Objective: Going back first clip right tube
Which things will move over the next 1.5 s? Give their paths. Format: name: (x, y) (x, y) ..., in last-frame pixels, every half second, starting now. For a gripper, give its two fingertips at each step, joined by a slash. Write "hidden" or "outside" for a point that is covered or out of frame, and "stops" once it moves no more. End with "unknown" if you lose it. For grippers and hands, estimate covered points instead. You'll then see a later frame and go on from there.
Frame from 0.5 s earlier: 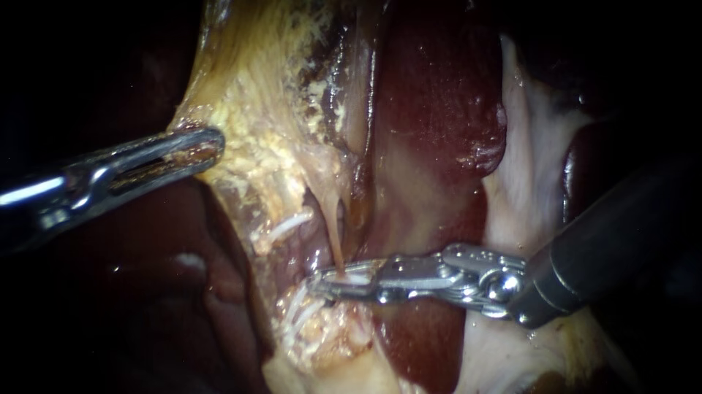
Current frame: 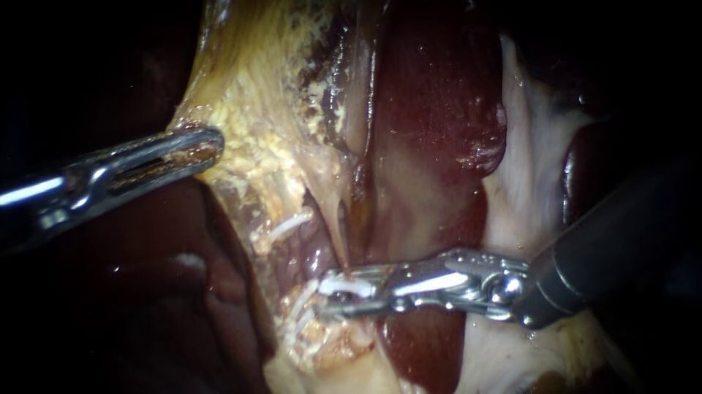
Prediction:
yellowish gallbladder: (279, 109) (279, 109) (279, 109) (293, 111)
left gripper: (220, 136)/(217, 153) (217, 135)/(214, 152) (218, 135)/(215, 152) (243, 144)/(240, 160)
right gripper: (330, 273)/(318, 312) (373, 245)/(365, 306) (409, 217)/(412, 287) (417, 192)/(419, 267)

